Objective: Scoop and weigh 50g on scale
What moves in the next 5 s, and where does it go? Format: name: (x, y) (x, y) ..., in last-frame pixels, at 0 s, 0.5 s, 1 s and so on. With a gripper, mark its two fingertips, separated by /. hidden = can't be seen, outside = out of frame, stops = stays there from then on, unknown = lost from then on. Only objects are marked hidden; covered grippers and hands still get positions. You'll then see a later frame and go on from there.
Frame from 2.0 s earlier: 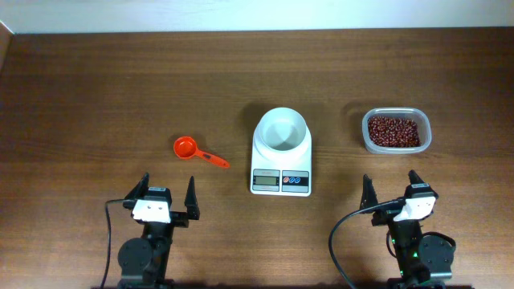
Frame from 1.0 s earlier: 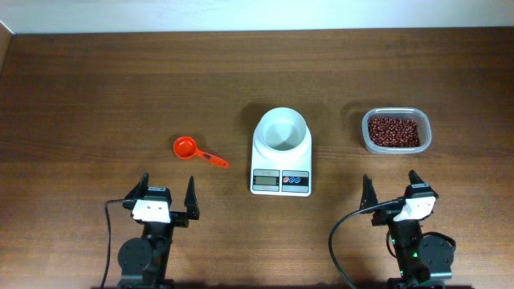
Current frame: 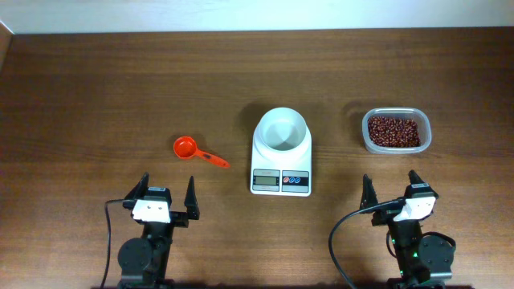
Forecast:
robot's left gripper: (149, 175)/(191, 178) (149, 175)/(191, 178) (149, 175)/(191, 178) (149, 175)/(191, 177) (148, 174)/(191, 176) (150, 163)/(196, 172) (159, 164)/(201, 179) (146, 161)/(190, 169) (155, 132)/(195, 126) (167, 141)/(203, 131) (159, 155)/(189, 137)

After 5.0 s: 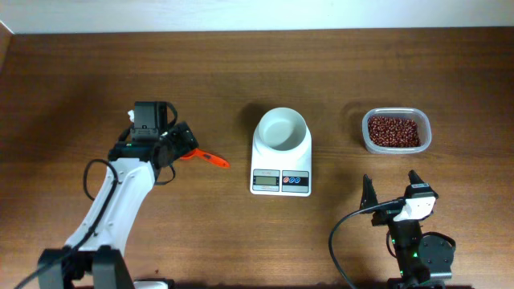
orange measuring scoop: (198, 153) (198, 153) (198, 153) (201, 153) (203, 153) (201, 155) (196, 159) (199, 163) (205, 168) (210, 170) (219, 176)
robot's left gripper: (159, 155)/(189, 137) (166, 155)/(183, 141) (176, 155)/(186, 145) (180, 153)/(185, 148) (190, 151)/(190, 151) (190, 150)/(190, 150) (180, 149)/(180, 149) (180, 169)/(181, 168) (193, 174)/(193, 174) (194, 175)/(194, 174) (201, 183)/(202, 183)
robot's right gripper: (367, 177)/(409, 172) (367, 177)/(409, 172) (367, 177)/(409, 172) (367, 177)/(409, 172) (367, 177)/(409, 172) (367, 177)/(409, 172) (367, 177)/(409, 172) (353, 182)/(379, 177) (335, 201)/(341, 198) (340, 194)/(348, 192) (338, 199)/(344, 193)

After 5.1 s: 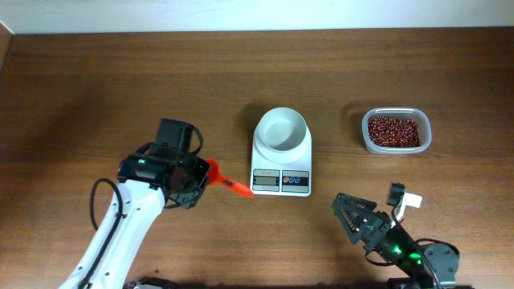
orange measuring scoop: (222, 178) (226, 181) (230, 186) (234, 191) (236, 191) (238, 191) (250, 196) (254, 198) (254, 199) (258, 201) (259, 201)
robot's left gripper: (204, 184)/(204, 184) (208, 186)/(208, 186) (206, 186)/(207, 186) (215, 198)/(215, 198) (215, 198)/(215, 198) (216, 199)/(216, 199) (229, 202)/(229, 202) (231, 204)/(231, 204) (232, 205)/(233, 205) (237, 207)/(237, 207) (237, 208)/(237, 207)
robot's right gripper: (335, 205)/(339, 197) (313, 227)/(311, 225) (302, 219)/(305, 212) (299, 199)/(307, 197) (265, 198)/(277, 194) (254, 199)/(265, 196) (255, 199)/(263, 198) (254, 201)/(260, 201) stops

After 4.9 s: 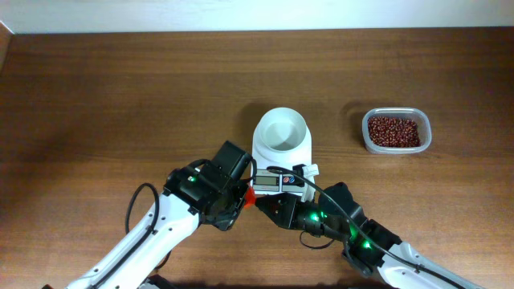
orange measuring scoop: (259, 201) (259, 201) (265, 213) (310, 191) (341, 176) (350, 172) (352, 172) (352, 172) (352, 172) (352, 174) (351, 178)
robot's left gripper: (237, 207)/(237, 207) (236, 208)/(236, 208) (229, 219)/(242, 196) (216, 190)/(216, 190) (269, 181)/(269, 181) (285, 181)/(285, 181) stops
robot's right gripper: (257, 202)/(259, 202) (258, 203)/(259, 203) (264, 213)/(265, 213) (326, 191)/(326, 191) (344, 180)/(344, 180) (353, 175)/(353, 175) stops

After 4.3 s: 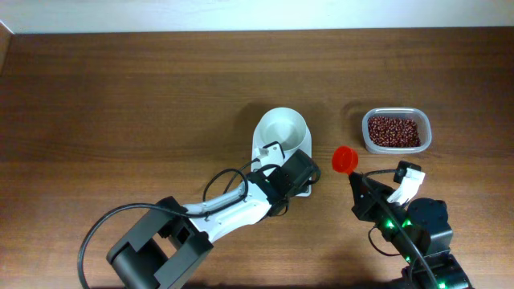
orange measuring scoop: (352, 172) (351, 176) (351, 181) (352, 183) (358, 175) (358, 174) (354, 175) (350, 177) stops
robot's left gripper: (288, 179)/(288, 179) (286, 179)/(286, 179) (287, 180)/(287, 180) (271, 178)/(273, 177) (216, 188)/(259, 195) (209, 165)/(245, 192) (202, 158)/(239, 185) (224, 168)/(249, 207) (212, 165)/(240, 201) (218, 165)/(244, 203) (216, 164)/(242, 202)
robot's right gripper: (353, 175)/(353, 175) (353, 175)/(353, 175) (353, 175)/(353, 175) (352, 186)/(352, 186) (359, 177)/(359, 177) (360, 175)/(360, 175) (349, 180)/(349, 180) stops

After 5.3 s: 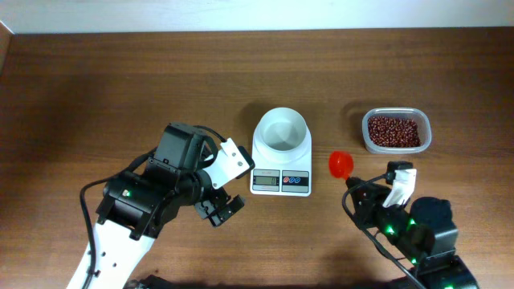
orange measuring scoop: (348, 177) (358, 168) (368, 158) hidden hidden hidden hidden hidden (404, 137) (406, 136) (412, 135)
robot's right gripper: (350, 180)/(350, 180) (355, 179)/(355, 179) (367, 161)/(368, 161) (395, 148)/(396, 148) (382, 124)/(382, 124) (401, 129)/(401, 129) (393, 137)/(393, 137) (398, 137)/(398, 137) (395, 138)/(395, 138) (405, 139)/(405, 139) (413, 139)/(413, 139)

